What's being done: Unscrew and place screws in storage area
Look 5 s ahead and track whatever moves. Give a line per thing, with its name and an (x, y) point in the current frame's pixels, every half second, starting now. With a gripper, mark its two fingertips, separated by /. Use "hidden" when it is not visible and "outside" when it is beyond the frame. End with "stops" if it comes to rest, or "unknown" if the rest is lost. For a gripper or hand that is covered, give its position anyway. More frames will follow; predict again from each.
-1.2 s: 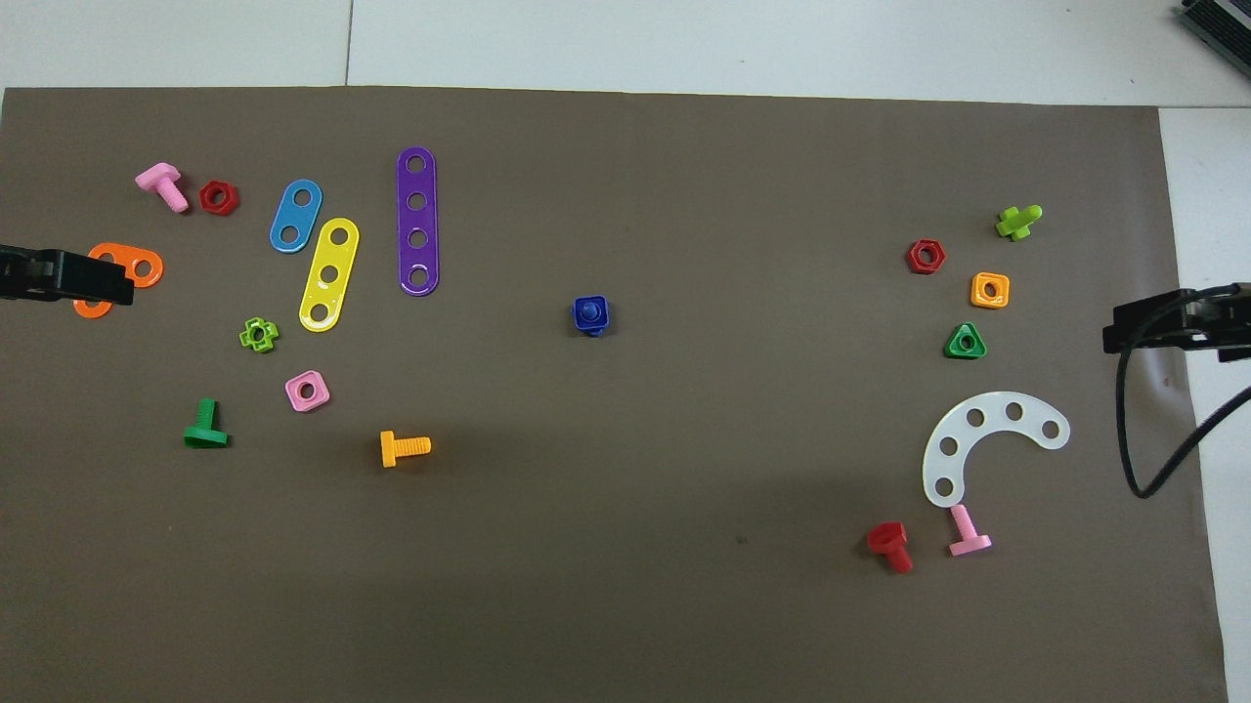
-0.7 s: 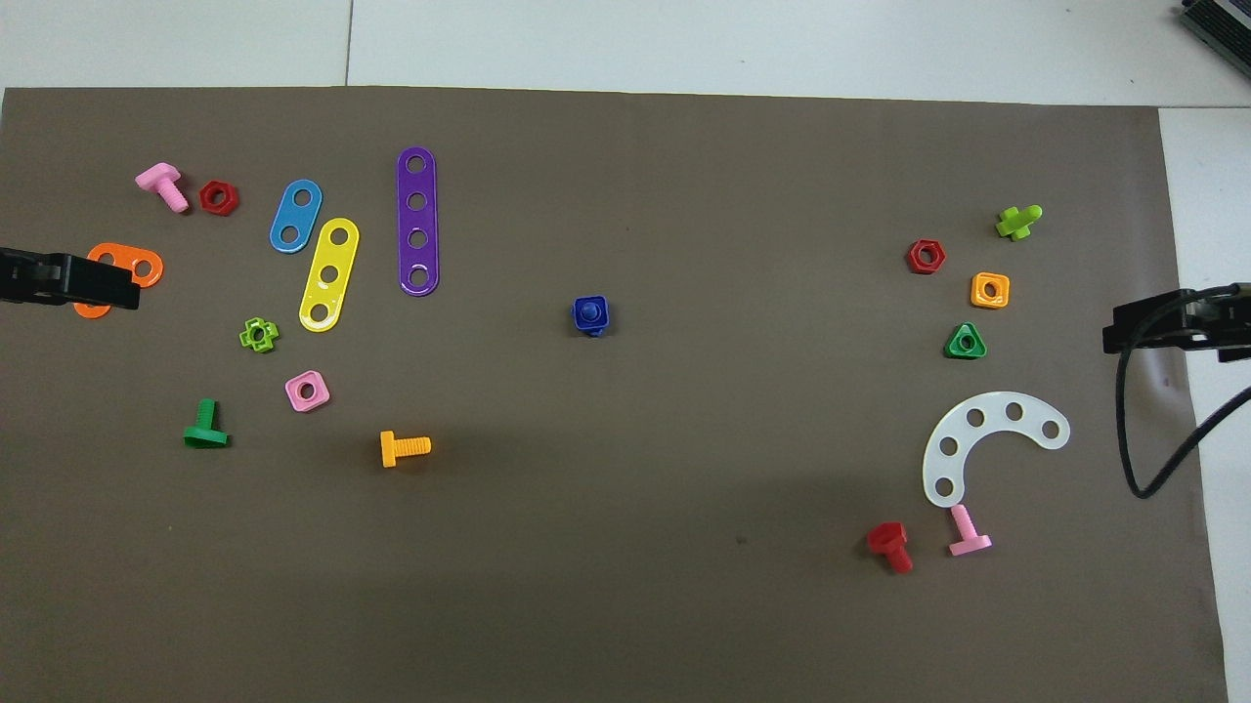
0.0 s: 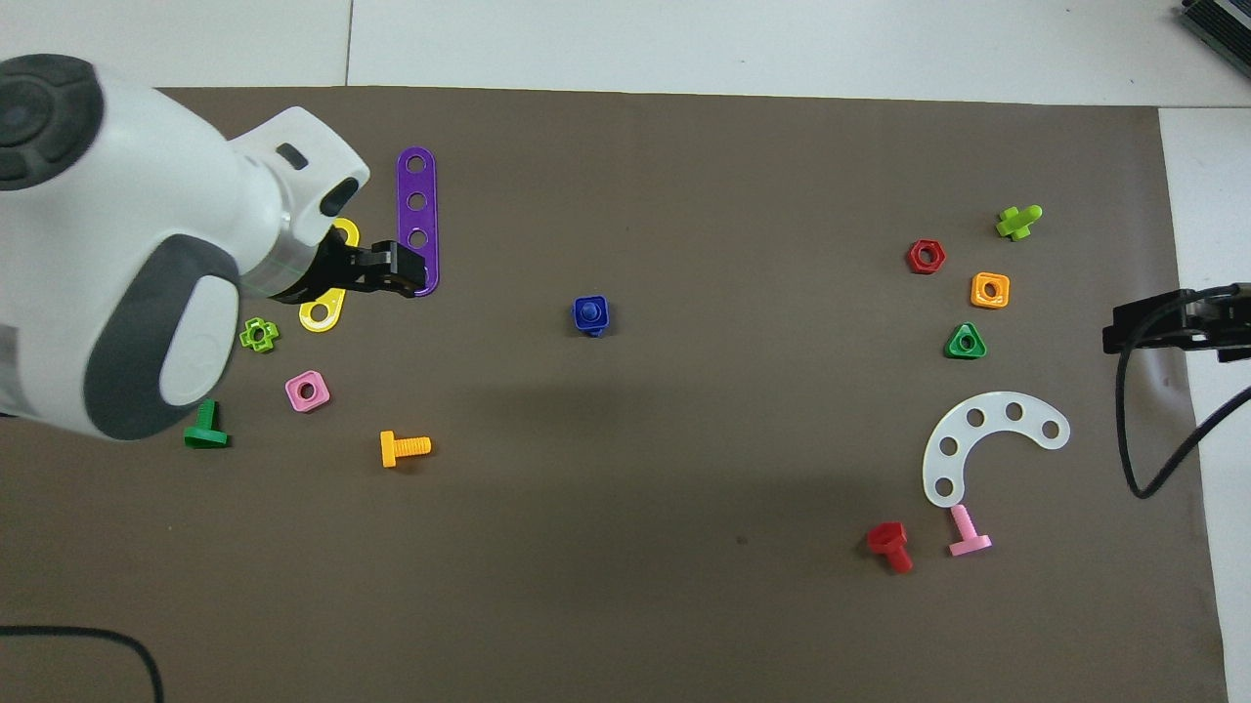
blue square nut: (590, 311) (590, 311) (590, 311) (590, 311) (590, 311) (590, 311) (590, 308) (573, 291) (482, 287) (410, 330) (412, 358)
robot's left gripper: (404, 283)/(312, 287) (537, 252)/(458, 262) (600, 268)/(532, 273) (611, 288)/(548, 289) (608, 297)/(554, 297) (605, 303)/(564, 302) (598, 310)/(565, 310) (594, 289)/(559, 291) (483, 249)/(446, 255) (424, 325)/(390, 325) (426, 351)/(390, 349)
robot's right gripper: (1223, 346)/(1115, 339) (1223, 347)/(1114, 339) (1224, 347)/(1115, 339) (1224, 348)/(1116, 340) (1223, 349)/(1115, 341) (1224, 351)/(1115, 343) (1224, 352)/(1116, 344) (1218, 346)/(1110, 338) (1148, 327)/(1040, 321) (825, 315)/(733, 305) (657, 300)/(580, 293)

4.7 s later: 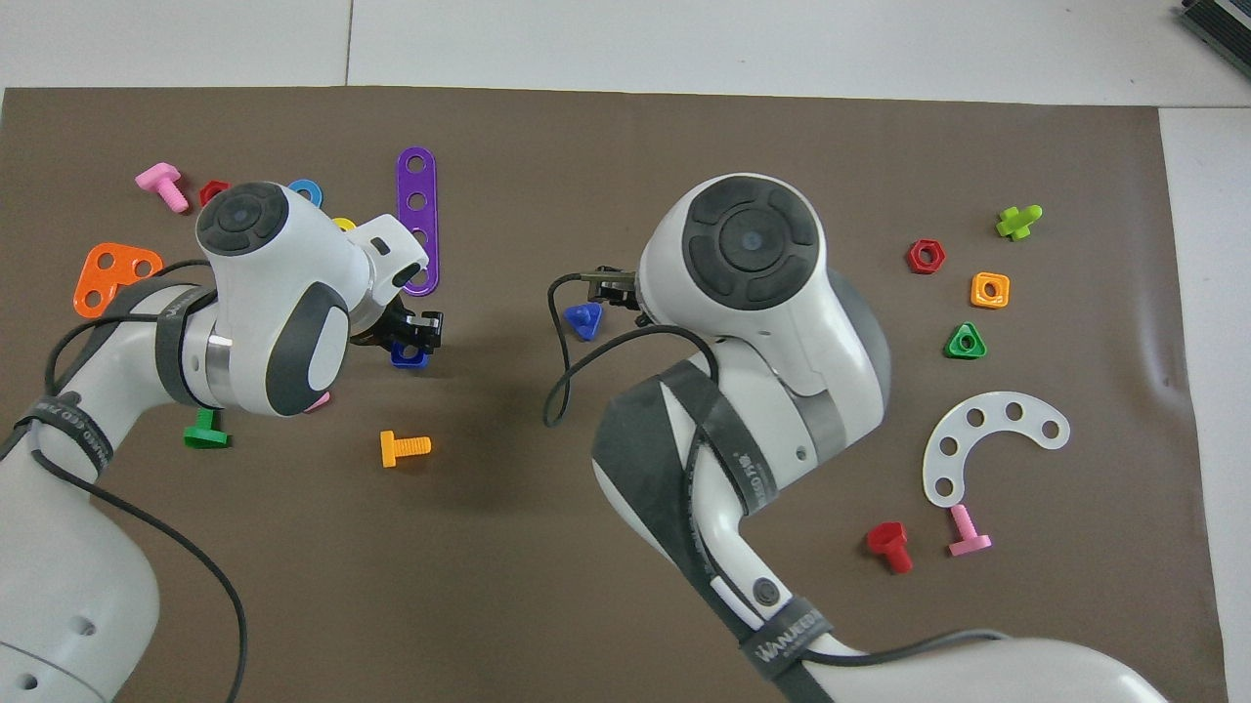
blue triangular-head screw: (582, 320) hidden hidden hidden hidden (872, 297) (886, 329) (889, 350) stops
robot's left gripper: (427, 341)/(393, 340) (432, 346)/(370, 342) (363, 314)/(288, 314) (228, 315)/(133, 315) (178, 310)/(73, 312) stops
robot's right gripper: (707, 305)/(623, 295) (622, 304)/(550, 300) (602, 309)/(558, 307) (594, 316)/(574, 316) (635, 276)/(620, 275) (869, 277)/(853, 278) (908, 329)/(894, 329) (900, 343)/(886, 343) (929, 327)/(872, 328) (1062, 286)/(976, 279) (1212, 344)/(1114, 331)

